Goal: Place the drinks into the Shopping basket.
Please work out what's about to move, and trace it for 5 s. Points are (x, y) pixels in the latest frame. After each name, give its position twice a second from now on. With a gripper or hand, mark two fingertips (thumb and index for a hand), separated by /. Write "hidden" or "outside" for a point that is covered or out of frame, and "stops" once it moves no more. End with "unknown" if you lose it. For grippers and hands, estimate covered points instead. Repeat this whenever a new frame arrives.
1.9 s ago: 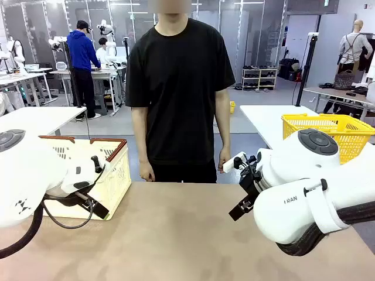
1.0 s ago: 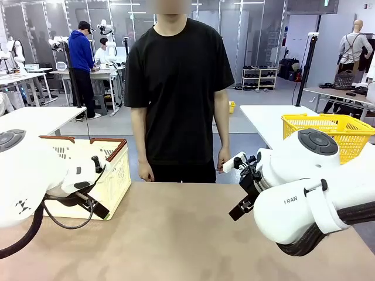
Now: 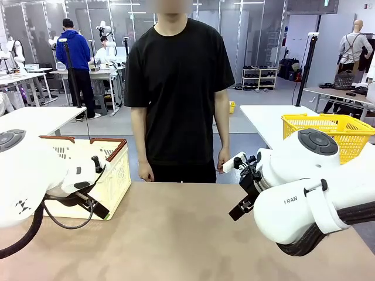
green soda can: hidden hidden hidden hidden hidden hidden hidden hidden hidden (264, 102) (209, 167)
hand on the left: (153, 180)/(149, 181) (152, 180)/(148, 181) (152, 180)/(148, 181) (154, 180)/(150, 181) (162, 181)/(157, 185) (223, 154)/(222, 158) (284, 126)/(287, 132) (298, 111)/(305, 118) (282, 104)/(290, 113) (266, 98)/(275, 108) (216, 161)/(216, 174)
hand on the right: (218, 170)/(220, 173) (217, 170)/(220, 174) outside outside outside outside outside outside outside (239, 160)/(240, 164) (231, 160)/(232, 164)
robot's left gripper: (106, 217)/(87, 204) (109, 209)/(88, 197) (118, 189)/(90, 181) (124, 187)/(94, 180) (122, 189)/(93, 182) (101, 190)/(76, 180) (77, 211)/(51, 205) (73, 216)/(47, 212) stops
robot's right gripper: (253, 202)/(233, 216) (252, 197)/(229, 209) (234, 177)/(205, 189) (231, 174)/(200, 187) (233, 176)/(202, 189) (253, 172)/(223, 184) (280, 181)/(251, 185) (286, 194)/(257, 192) stops

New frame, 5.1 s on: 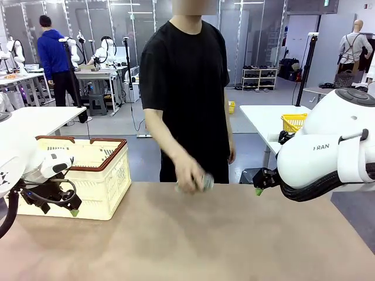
green soda can: (196, 183) (187, 231) (190, 228) stops
green soda can: hidden hidden hidden hidden hidden hidden hidden (302, 106) (250, 113) (233, 114) (225, 113)
hand on the left: (204, 177)/(202, 190) (199, 227)/(195, 246) (211, 180)/(219, 180) (203, 175)/(196, 181) (200, 173)/(195, 179) (190, 174)/(186, 179) (182, 177)/(178, 182) (180, 178)/(177, 183) (213, 131)/(212, 141) (217, 116)/(217, 128) (213, 110)/(214, 122)
hand on the right: (229, 160)/(230, 164) outside (233, 148)/(234, 153) (240, 154)/(240, 158) (279, 127)/(285, 130) (295, 121)/(304, 123) (297, 125)/(305, 125) (297, 98)/(309, 91) (262, 106)/(261, 116) (244, 106)/(245, 121) (231, 105)/(237, 121)
robot's left gripper: (74, 215)/(48, 211) (74, 215)/(48, 211) (74, 215)/(48, 211) (89, 216)/(68, 205) (128, 212)/(121, 189) (158, 208)/(162, 184) (160, 207)/(165, 184) (164, 212)/(172, 188) (180, 219)/(194, 198) (182, 227)/(198, 209) (182, 232)/(198, 215)

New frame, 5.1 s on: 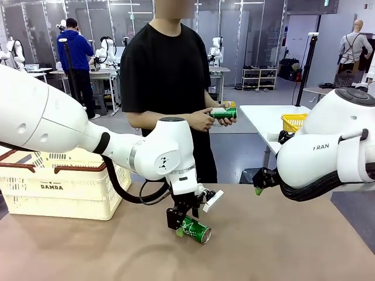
green soda can: (191, 227) (191, 227) (190, 228) (190, 225) (182, 201) (155, 170) (140, 166) (125, 163) (122, 160) (108, 151) (91, 148)
green soda can: (223, 113) (223, 148) (208, 156) (209, 156) (215, 155) (224, 155) (233, 158) (242, 161) (239, 163) (234, 163) (227, 163)
hand on the left: (212, 109)/(214, 121) (151, 172)/(148, 179) (146, 180)/(142, 185) (149, 181)/(145, 185) (160, 179)/(156, 184) (174, 179)/(169, 183) (180, 180)/(176, 183) (186, 180)/(182, 183) (179, 180)/(175, 183) (173, 180)/(168, 183) (165, 181)/(160, 184)
hand on the right: (228, 105)/(236, 121) (227, 141)/(225, 148) (207, 155)/(212, 158) (209, 154)/(213, 159) (215, 154)/(218, 159) (225, 153)/(228, 159) (233, 156)/(238, 161) (241, 158)/(248, 163) (238, 159)/(245, 165) (233, 160)/(240, 166) (226, 160)/(234, 167)
robot's left gripper: (183, 234)/(198, 216) (185, 234)/(197, 219) (189, 231)/(194, 224) (188, 234)/(196, 223) (180, 204)/(187, 194) (149, 173)/(157, 163) (124, 167)/(132, 157) (122, 168)/(130, 159) (122, 168)/(130, 159) (106, 154)/(113, 145) (85, 154)/(92, 147)

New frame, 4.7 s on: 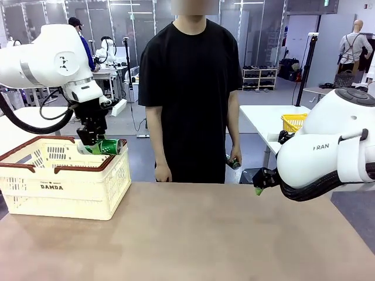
green soda can: (100, 146) (85, 150) (84, 158) (86, 171) (88, 180) hidden hidden hidden hidden hidden hidden
green soda can: (231, 162) (224, 163) (218, 163) (215, 161) (214, 161) (215, 161) (216, 161) (217, 162) (219, 163) (221, 163) (219, 154)
hand on the left: (171, 180)/(166, 184) (161, 181)/(156, 184) (156, 182)/(152, 186) (155, 182)/(150, 187) (155, 182)/(150, 187) (155, 182)/(151, 187) (156, 182)/(151, 187) (156, 182)/(152, 187) (158, 182)/(154, 187) (167, 180)/(164, 185) (196, 162)/(195, 169)
hand on the right: (231, 160)/(239, 166) (223, 160)/(231, 167) (217, 160)/(226, 166) (212, 159)/(221, 164) (210, 159)/(220, 163) (211, 159)/(221, 163) (212, 159)/(222, 163) (213, 159)/(223, 163) (214, 160)/(225, 164) (216, 159)/(228, 163) (213, 148)/(225, 153)
robot's left gripper: (97, 152)/(104, 144) (81, 155)/(87, 147) (80, 163)/(86, 156) (86, 173)/(92, 166) (90, 181)/(96, 174) (86, 192)/(93, 184) (86, 196)/(92, 188) (85, 197)/(92, 190) (81, 200)/(92, 189) (79, 198)/(91, 186) (79, 198)/(91, 186)

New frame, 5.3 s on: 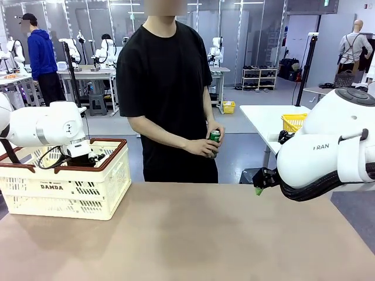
green soda can: (213, 144) (255, 163) (289, 203) (302, 218) stops
blue soda can: hidden hidden hidden hidden hidden hidden hidden hidden (276, 111) (235, 127) (209, 131)
hand on the left: (219, 144)/(218, 150) (258, 163)/(259, 173) (285, 194)/(293, 209) (281, 201)/(288, 216) (227, 178)/(223, 183) (207, 181)/(202, 187) (198, 181)/(194, 185) (189, 179)/(184, 184) (207, 165)/(206, 171) (217, 138)/(222, 144) (209, 134)/(212, 139)
hand on the right: (208, 136)/(220, 141) (226, 151)/(229, 156) outside outside (243, 152)/(245, 156) (258, 137)/(261, 141) (302, 121)/(311, 118) (298, 117)/(308, 118) (274, 102)/(288, 101) (232, 118)/(244, 126) (208, 122)/(217, 133)
robot's left gripper: (79, 198)/(91, 186) (76, 188)/(88, 176) (69, 161)/(81, 148) (67, 145)/(82, 130) (56, 178)/(74, 159) (68, 198)/(74, 180) stops
robot's right gripper: (287, 194)/(258, 192) (287, 194)/(258, 192) (287, 194)/(258, 192) (287, 194)/(258, 192) (287, 194)/(258, 192) (287, 194)/(258, 192) (287, 194)/(258, 192) (290, 194)/(261, 193) (314, 184)/(284, 187) (326, 180)/(298, 185) (328, 182)/(300, 187)

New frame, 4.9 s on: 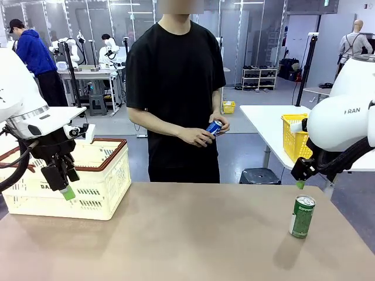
green soda can: (302, 217) (302, 217) (302, 217) (302, 217) (302, 217) (305, 217) (303, 216) (297, 201) (284, 191) (250, 196) (214, 202)
blue soda can: (212, 131) (199, 132) (193, 136) (192, 136) stops
hand on the left: (212, 135)/(214, 139) (198, 134)/(202, 139) (192, 134)/(196, 140) (191, 134)/(195, 139) (190, 134)/(195, 139) (190, 133)/(195, 139) (191, 133)/(195, 139) (191, 133)/(195, 139) (190, 133)/(194, 139) stops
hand on the right: (210, 121)/(219, 133) (197, 123)/(207, 134) (207, 139)/(210, 147) (210, 148)/(211, 155) (209, 154)/(211, 161) (208, 155)/(211, 162) (208, 156)/(211, 162) (208, 156)/(211, 163) (207, 156)/(210, 163) (207, 156)/(210, 163) outside
robot's right gripper: (328, 181)/(300, 186) (326, 190)/(298, 194) (322, 199)/(296, 203) (319, 203)/(293, 207) (312, 206)/(294, 209) (305, 208)/(299, 210) (309, 207)/(294, 209) (305, 188)/(288, 190) (289, 178)/(272, 181) (250, 180)/(235, 185) (216, 186)/(202, 191)

